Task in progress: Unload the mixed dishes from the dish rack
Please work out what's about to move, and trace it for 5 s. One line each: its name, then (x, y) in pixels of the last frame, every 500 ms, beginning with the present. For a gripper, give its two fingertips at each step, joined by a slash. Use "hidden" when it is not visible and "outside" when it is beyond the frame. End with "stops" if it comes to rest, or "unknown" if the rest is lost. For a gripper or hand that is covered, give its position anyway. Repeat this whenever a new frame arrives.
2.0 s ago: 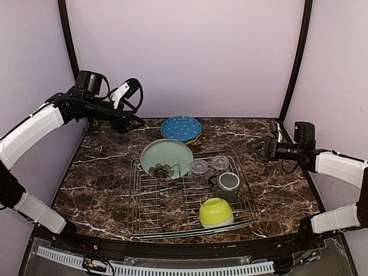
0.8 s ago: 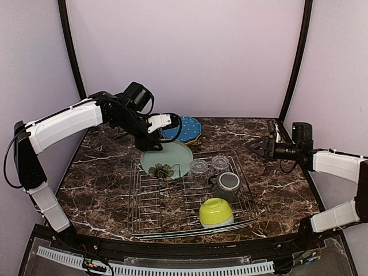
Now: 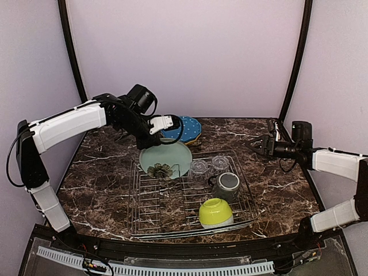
pale green flower plate: (166, 159) (162, 154) (168, 146) (162, 117) (163, 101) (168, 107) (175, 115) (179, 121) (180, 122) (179, 124) (181, 126)
robot's left gripper: (159, 142)/(160, 144) (156, 137)/(156, 139) (156, 127)/(156, 129) (147, 108)/(148, 109) (144, 91)/(145, 91) (150, 105)/(151, 104) (158, 116)/(159, 115) (164, 124)/(165, 123) (164, 122)/(167, 119) (159, 121)/(166, 117) (157, 121)/(168, 116)

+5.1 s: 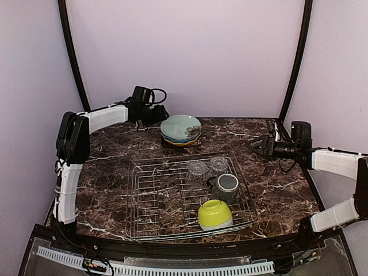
dark grey mug: (225, 188) (225, 188) (225, 188) (225, 188) (225, 188) (225, 188) (225, 189) (223, 185) (221, 177) (221, 156) (216, 143)
robot's left gripper: (157, 121)/(169, 116) (154, 120)/(171, 116) (138, 108)/(156, 107) (138, 113)/(157, 114) (138, 113)/(158, 116) (138, 112)/(158, 115) (137, 111)/(157, 113) (134, 111)/(154, 114) (135, 107)/(155, 111) (140, 112)/(159, 115) (151, 119)/(163, 118)
robot's right gripper: (246, 144)/(253, 149) (241, 139)/(249, 141) (231, 150)/(242, 145) (219, 181)/(232, 168) (218, 189)/(233, 173) (218, 194)/(232, 176) (220, 195)/(232, 178) (218, 190)/(230, 173) (217, 183)/(230, 166) (220, 163)/(232, 144) (216, 153)/(229, 127)

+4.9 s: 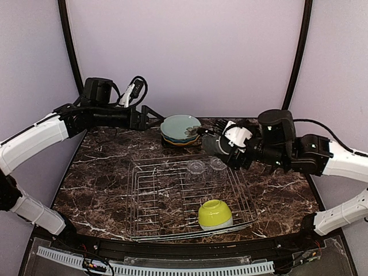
dark grey mug: (216, 144) (214, 131) (209, 132) (207, 137) (204, 140) (203, 141) (197, 127) (169, 105) (148, 108) (140, 114) (142, 119)
robot's left gripper: (149, 119)/(163, 120) (163, 125)/(169, 120) (176, 139)/(177, 134) (184, 149)/(185, 144) (189, 154)/(190, 150) (187, 154)/(188, 151) (185, 138)/(185, 135) (157, 114)/(158, 112) (137, 108)/(139, 107) (134, 122)/(137, 122) (137, 128)/(139, 128)
robot's right gripper: (216, 153)/(230, 128) (211, 148)/(224, 121) (208, 148)/(217, 124) (206, 152)/(213, 131) (203, 157)/(209, 136) (203, 156)/(208, 137) (205, 156)/(215, 134) (200, 137)/(222, 107) (204, 94)/(226, 81) (211, 70)/(215, 81) (219, 70)/(218, 82)

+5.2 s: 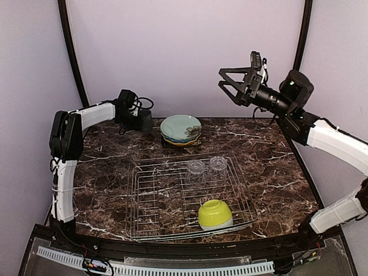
clear drinking glass: (195, 172) (195, 172) (195, 172) (195, 172) (195, 172) (195, 172) (195, 172) (196, 172) (196, 172) (195, 164) (201, 135)
robot's left gripper: (138, 127)/(141, 128) (140, 131)/(142, 131) (142, 130)/(145, 130) (137, 123)/(151, 124) (121, 100)/(140, 100) (122, 113)/(142, 114) (121, 115)/(142, 116) (123, 116)/(143, 117) (123, 116)/(143, 117) (123, 114)/(144, 115) (122, 107)/(142, 107)
robot's right gripper: (221, 71)/(220, 83) (221, 89)/(226, 95) (219, 109)/(228, 110) (220, 122)/(232, 120) (205, 133)/(219, 125) (191, 161)/(206, 149) (186, 169)/(200, 157) (188, 177)/(202, 163) (191, 175)/(201, 164) (190, 168)/(201, 158) (201, 134)/(213, 128)

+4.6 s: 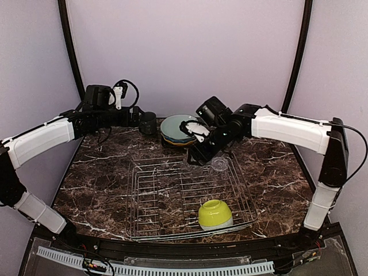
clear drinking glass: (195, 161) (203, 125) (209, 94) (203, 92) (200, 95) (198, 97) (175, 97) (144, 106) (137, 126) (141, 136) (145, 138)
robot's left gripper: (124, 113)/(144, 114) (123, 104)/(142, 103) (148, 93)/(158, 97) (182, 96)/(183, 104) (190, 101)/(190, 102) (188, 100)/(188, 101) (181, 101)/(182, 101) (142, 101)/(143, 101) (142, 124)/(143, 124) (146, 133)/(146, 133) (149, 134)/(149, 134)
robot's right gripper: (190, 162)/(201, 152) (206, 123)/(218, 119) (215, 91)/(221, 89) (214, 90)/(216, 87) (210, 98)/(210, 94) (211, 100)/(211, 96) (213, 104)/(214, 101) (218, 116)/(226, 112) (219, 123)/(228, 119) stops

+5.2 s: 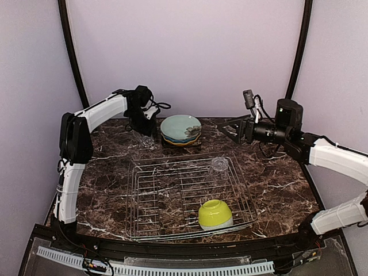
clear drinking glass: (219, 168) (219, 168) (219, 168) (219, 168) (219, 168) (219, 168) (218, 169) (218, 149) (224, 120) (231, 105) (231, 106)
robot's left gripper: (149, 135)/(150, 135) (152, 133)/(153, 134) (153, 126)/(160, 130) (147, 114)/(163, 121) (133, 96)/(152, 101) (135, 95)/(154, 99) (136, 96)/(156, 101) (136, 101)/(156, 106) (144, 95)/(162, 102) (170, 93)/(183, 106) (194, 94)/(201, 109)
robot's right gripper: (218, 127)/(227, 122) (217, 127)/(226, 123) (217, 127)/(226, 123) (218, 130)/(231, 125) (207, 158)/(223, 148) (209, 172)/(226, 159) (211, 173)/(224, 164) (210, 156)/(222, 148) (227, 110)/(235, 107) (237, 102)/(239, 99) (237, 104)/(232, 101)

